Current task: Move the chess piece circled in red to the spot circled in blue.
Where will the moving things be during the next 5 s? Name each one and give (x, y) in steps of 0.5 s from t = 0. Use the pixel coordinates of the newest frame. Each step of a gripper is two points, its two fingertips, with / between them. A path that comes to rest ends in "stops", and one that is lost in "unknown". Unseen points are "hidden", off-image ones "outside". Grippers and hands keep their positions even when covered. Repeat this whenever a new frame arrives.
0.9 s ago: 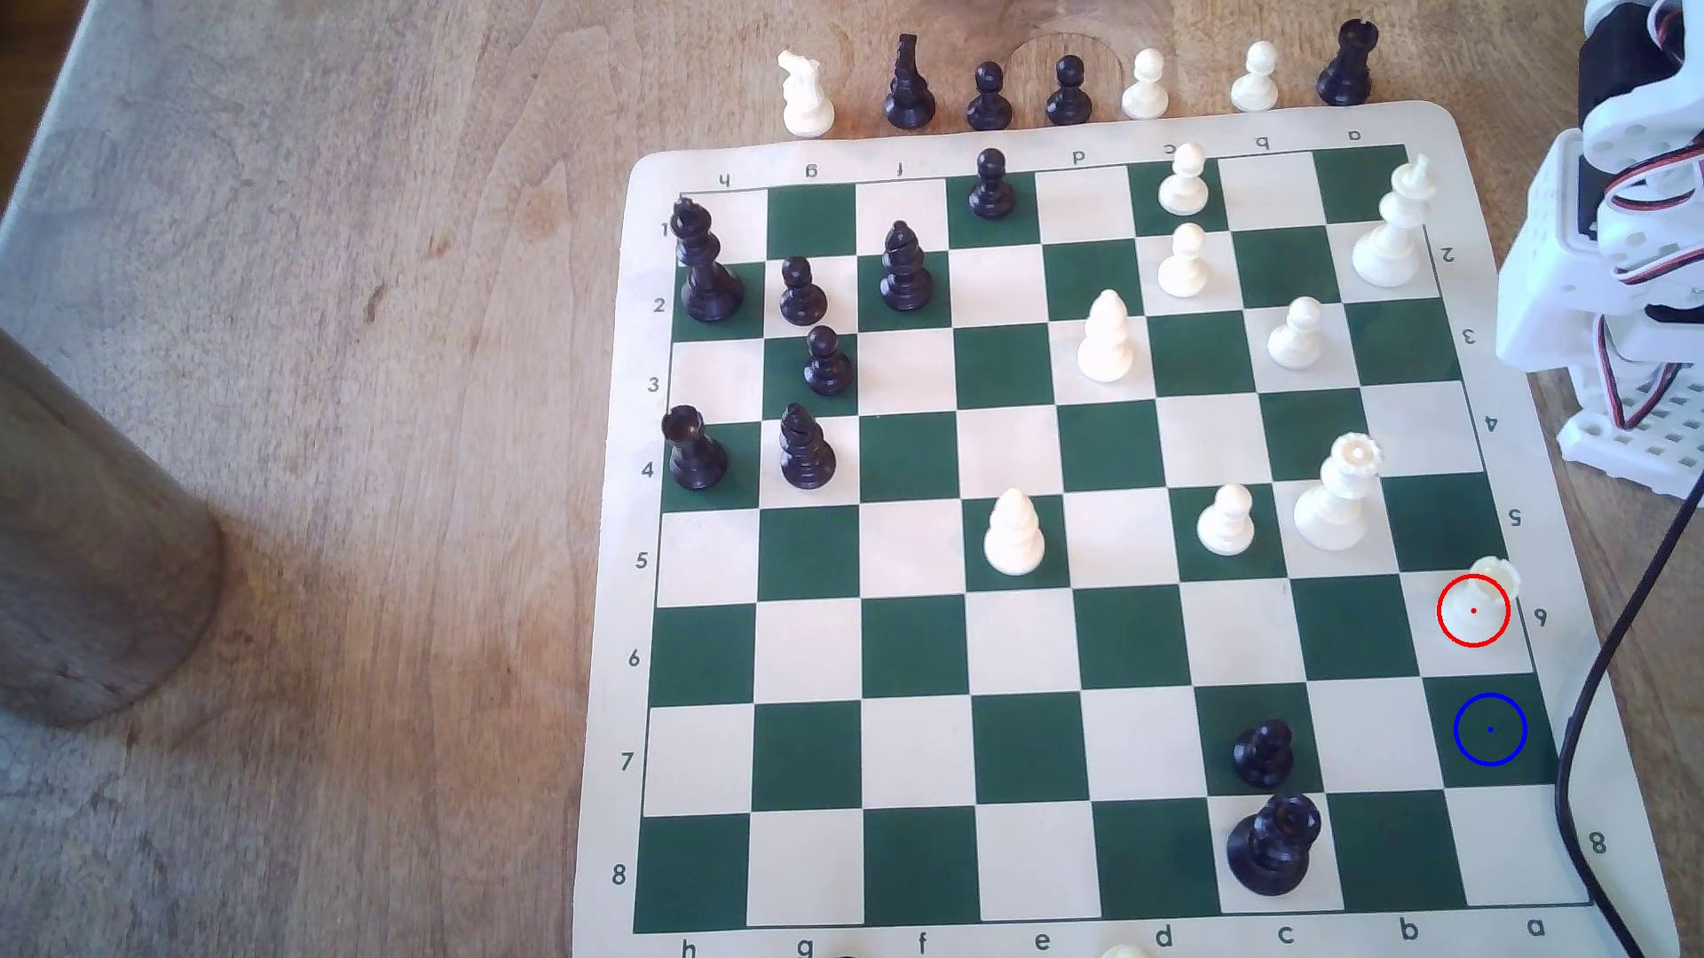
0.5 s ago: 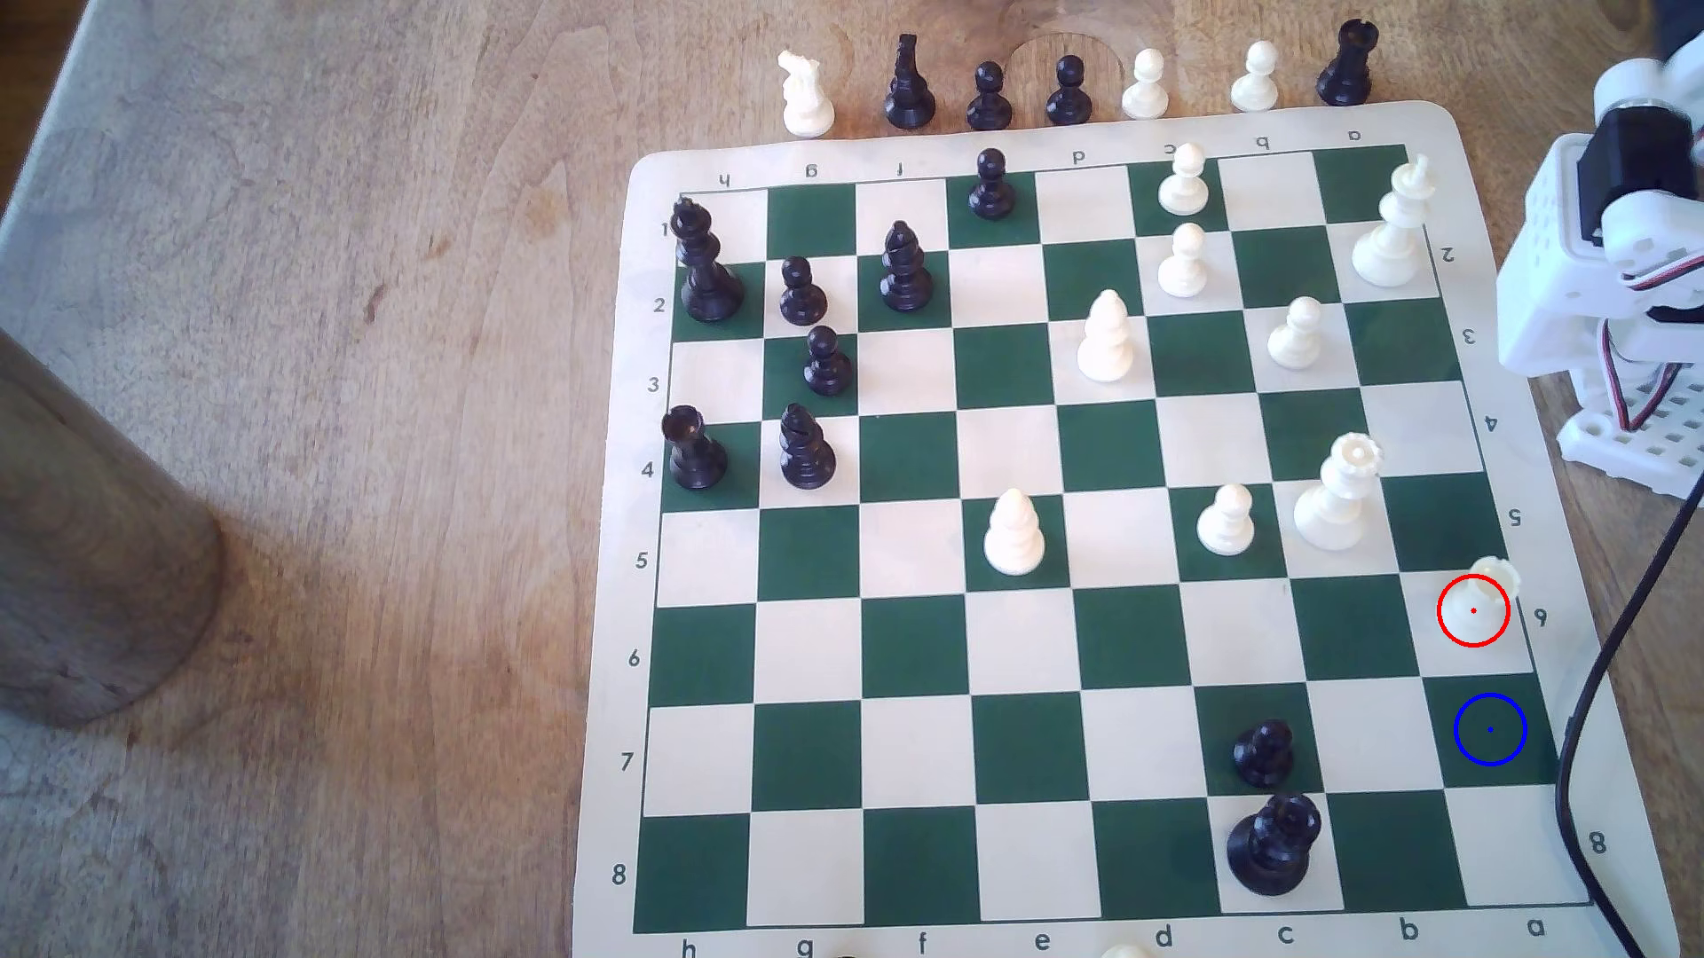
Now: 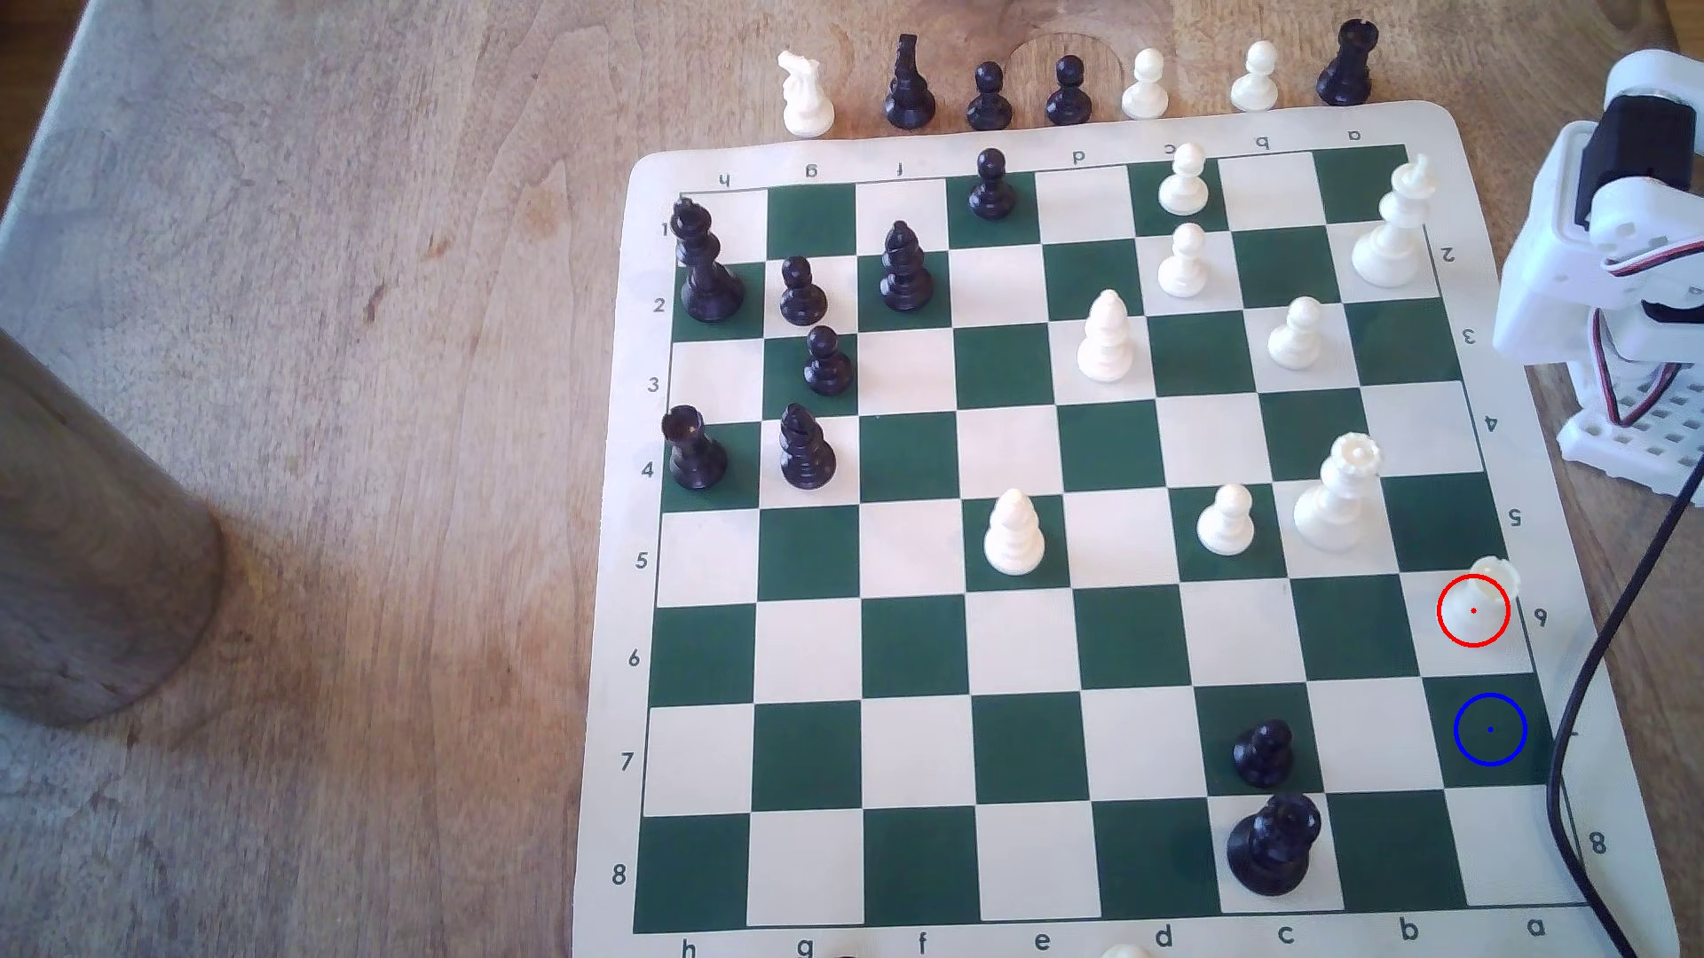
gripper: outside outside (1335, 210)/(1349, 236) (1462, 387)/(1505, 431) (1455, 497)/(1512, 551) (1470, 562)/(1532, 613) (1457, 560)/(1513, 608) (1448, 581)/(1498, 625) (1458, 567)/(1504, 609) (1457, 579)/(1497, 615) (1458, 576)/(1473, 590)

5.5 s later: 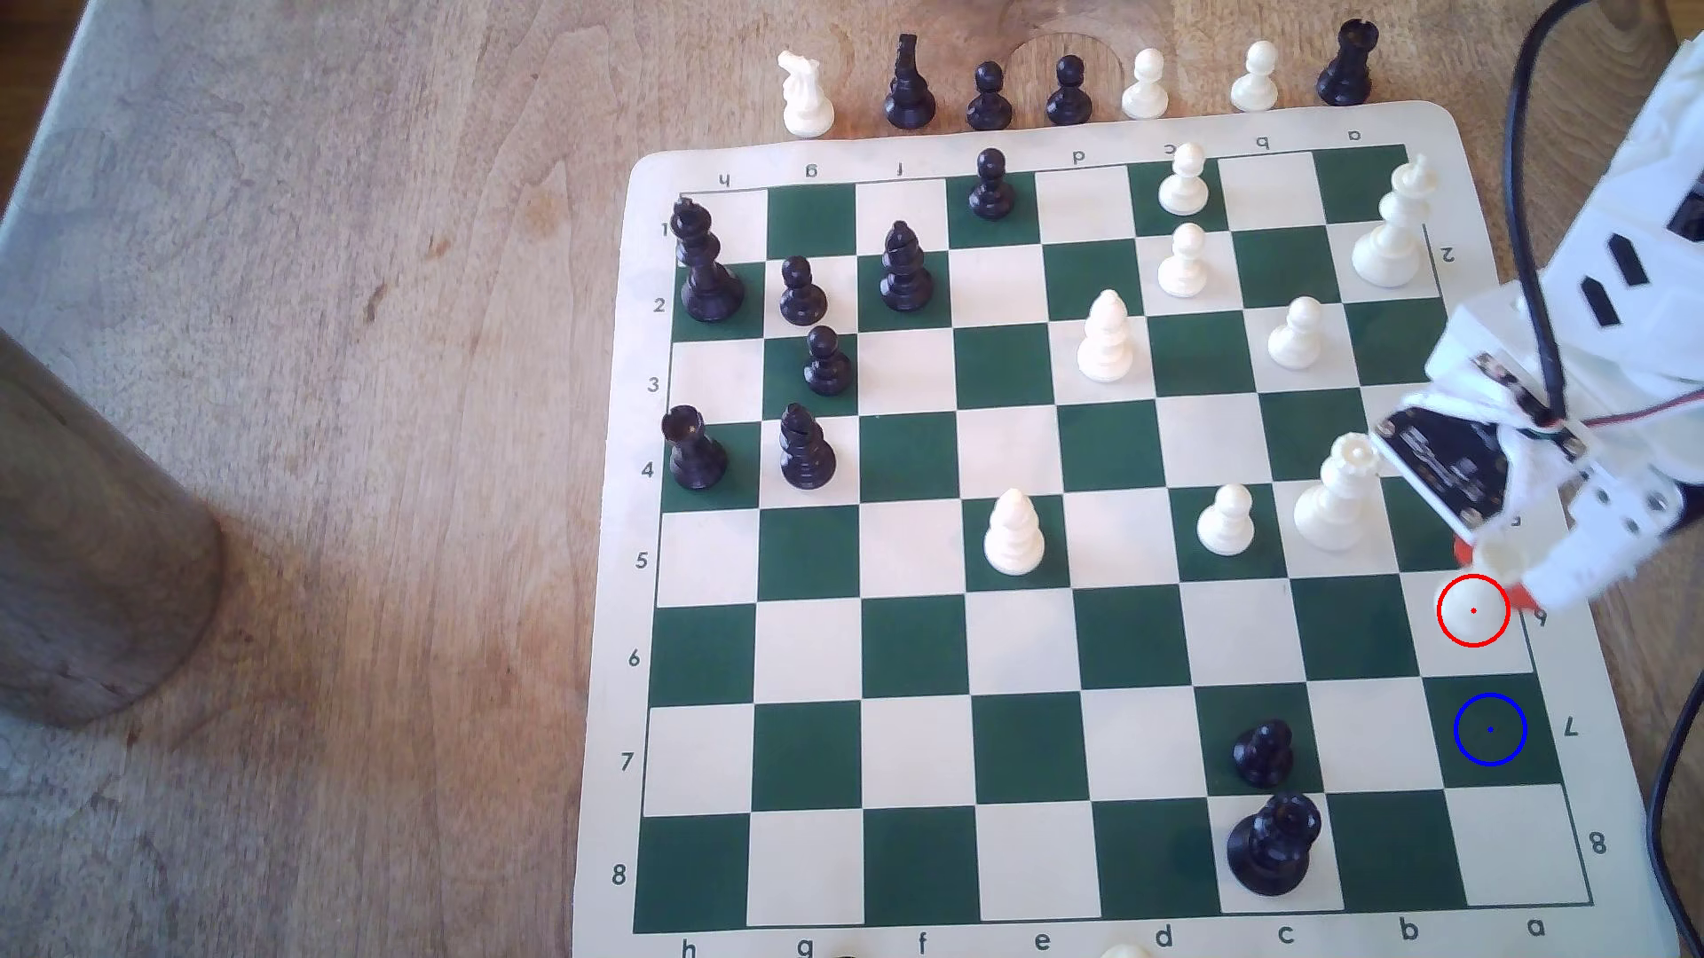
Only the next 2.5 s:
white rook: (1483, 593) (1483, 734) hidden hidden hidden hidden
gripper: (1471, 571)/(1488, 585) (1481, 730)/(1501, 744) (1485, 717)/(1504, 730) (1494, 699)/(1512, 711) (1495, 717)/(1514, 730) (1496, 709)/(1555, 747)

